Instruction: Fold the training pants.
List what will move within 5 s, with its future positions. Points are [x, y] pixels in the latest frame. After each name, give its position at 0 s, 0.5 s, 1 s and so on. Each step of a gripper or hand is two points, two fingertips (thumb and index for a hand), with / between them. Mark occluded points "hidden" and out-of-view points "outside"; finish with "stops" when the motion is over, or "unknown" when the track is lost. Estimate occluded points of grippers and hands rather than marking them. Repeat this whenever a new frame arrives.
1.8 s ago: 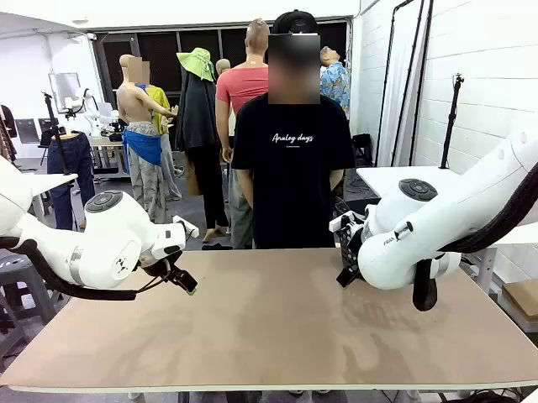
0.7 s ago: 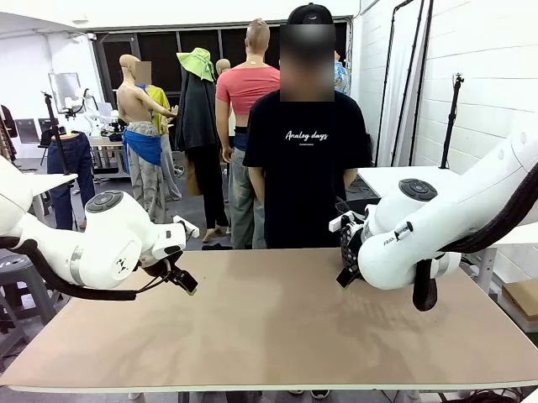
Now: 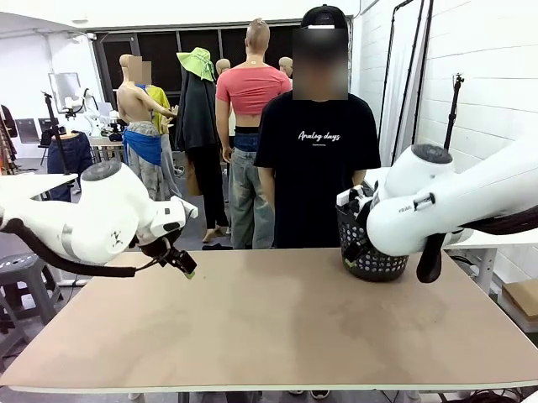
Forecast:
gray training pants: [377, 240] [377, 240] [377, 240] [377, 240] [377, 240] [377, 240] [377, 240] [375, 200] [325, 137] [281, 143] [272, 177]
hand on the left: outside outside outside [285, 234]/[282, 240] [338, 184]/[340, 190] [377, 217]/[375, 225] [390, 226]/[385, 236] [372, 183]/[369, 196] [306, 134]/[309, 142] [267, 147]/[278, 154] [258, 170]/[269, 177]
robot's left gripper: [191, 276]/[167, 264] [190, 250]/[164, 237] [189, 234]/[161, 220] [188, 223]/[160, 207] stops
robot's right gripper: [373, 249]/[349, 264] [368, 222]/[343, 238] [370, 204]/[345, 220] [373, 197]/[347, 213] stops

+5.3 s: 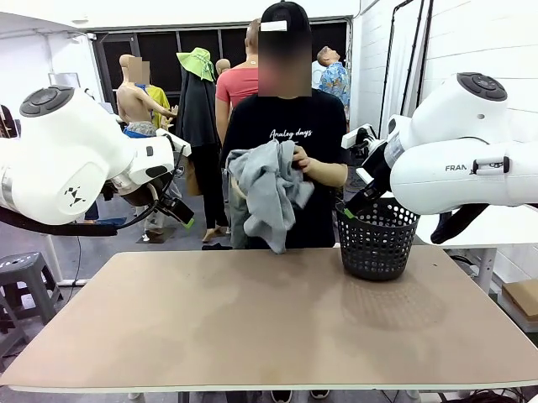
gray training pants: [269, 188] [285, 220] [278, 205] [272, 189] [256, 238] [256, 238] [263, 234] [282, 226] [276, 195] [237, 144] [266, 101]
hand on the left: [250, 170]/[259, 177] [256, 133]/[243, 126] [242, 111]/[235, 111] [227, 89]/[227, 95] [266, 108]/[256, 127] [245, 133]/[242, 133] [245, 146]/[245, 155] [248, 172]/[247, 182] [233, 137]/[233, 147] [215, 2]/[216, 12] outside
hand on the right: [294, 148]/[291, 156] [280, 118]/[277, 124] [290, 121]/[286, 129] [301, 125]/[295, 133] [263, 134]/[259, 141] [263, 142]/[259, 150] [297, 193]/[291, 203] [322, 182]/[317, 191] [315, 130]/[312, 138] [320, 1]/[319, 8] outside

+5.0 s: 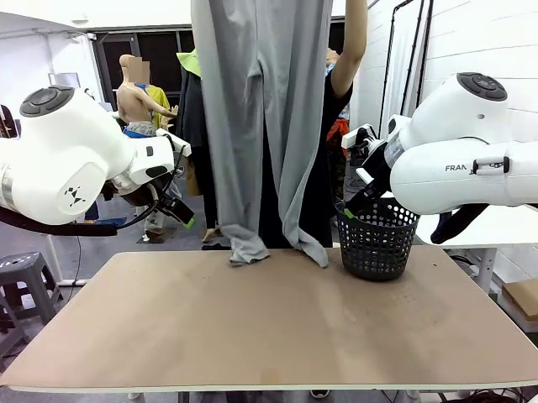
gray training pants: [266, 101] [266, 118] [260, 173] [265, 206] [279, 204] [293, 202] [291, 192] [285, 180] [271, 163] [266, 155] [261, 148]
hand on the left: outside outside [204, 57]/[202, 70] [228, 97]/[224, 109] [253, 93]/[250, 101] [278, 89]/[276, 93] [280, 75]/[280, 81] [276, 58]/[279, 67] [273, 22]/[275, 31] [268, 12]/[271, 21] [263, 2]/[267, 10]
hand on the right: outside outside [320, 47]/[316, 56] [312, 86]/[308, 95] [307, 87]/[304, 95] [303, 89]/[299, 95] [303, 80]/[295, 89] [305, 69]/[292, 82] [306, 134]/[295, 144] [304, 179]/[296, 190] [302, 224]/[297, 236]

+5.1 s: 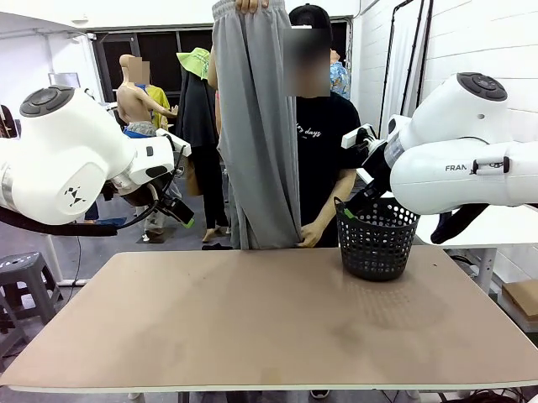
gray training pants: [260, 146] [272, 174] [279, 190] [279, 197] [274, 203] [270, 207] [269, 204] [275, 189] [280, 201] [278, 204] [277, 206]
hand on the left: [262, 0]/[266, 8] [275, 39]/[274, 49] [276, 69]/[274, 82] [271, 88]/[271, 103] [271, 100]/[271, 114] [272, 108]/[273, 120] [277, 104]/[280, 117] [294, 81]/[295, 95] [298, 99]/[299, 112] [293, 102]/[293, 117] [291, 104]/[291, 120]
hand on the right: [302, 233]/[297, 245] [295, 127]/[295, 137] [293, 88]/[293, 98] [290, 94]/[289, 104] [283, 99]/[279, 108] [296, 116]/[294, 128] [328, 144]/[332, 160] outside outside outside outside

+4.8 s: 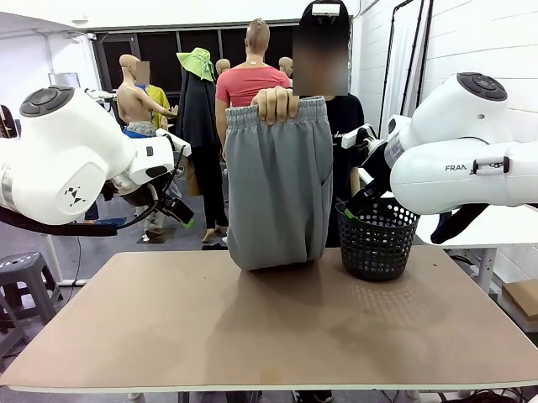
hand on the left: [293, 102]/[293, 117] [289, 109]/[288, 124] [288, 112]/[287, 127] [289, 113]/[289, 128] [291, 114]/[291, 129] [294, 115]/[293, 130] [294, 114]/[293, 129] [293, 113]/[292, 129] [294, 114]/[293, 129] stops
robot's left gripper: [189, 223]/[160, 208] [188, 223]/[164, 203] [179, 231]/[170, 204] [178, 232]/[170, 204] [192, 222]/[189, 192] [214, 218]/[212, 190] [218, 213]/[217, 186] [223, 204]/[220, 177] [233, 206]/[231, 179] [240, 192]/[235, 164] [253, 181]/[249, 157]
robot's right gripper: [374, 197]/[348, 214] [373, 194]/[353, 214] [366, 194]/[361, 220] [367, 193]/[362, 220] [350, 194]/[346, 218] [336, 185]/[334, 209] [332, 180]/[329, 204] [332, 179]/[328, 202] [325, 177]/[324, 200] [315, 171]/[317, 194] [309, 165]/[314, 188]

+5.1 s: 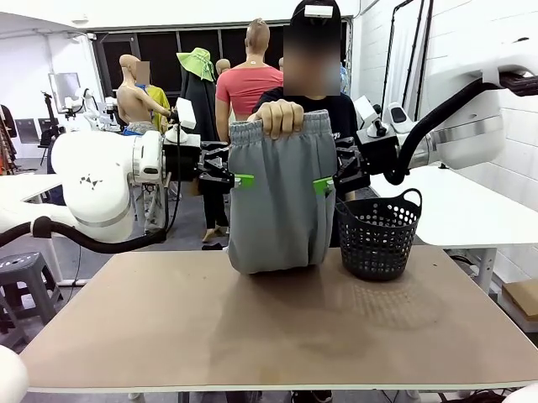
hand on the left: [298, 115]/[298, 131] [297, 114]/[297, 130] [296, 114]/[296, 130] [297, 112]/[296, 128] [298, 111]/[297, 127] [297, 113]/[296, 128] [291, 116]/[288, 129] [280, 118]/[272, 123] outside outside outside
robot's left gripper: [253, 181]/[250, 158] [252, 184]/[248, 163] [260, 178]/[256, 159] [265, 175]/[261, 159] [268, 162]/[266, 154] [265, 159]/[265, 158] stops
robot's right gripper: [308, 162]/[313, 185] [305, 158]/[309, 179] [301, 160]/[306, 180] [295, 152]/[299, 166] [293, 158]/[294, 163] [292, 163]/[292, 164] stops

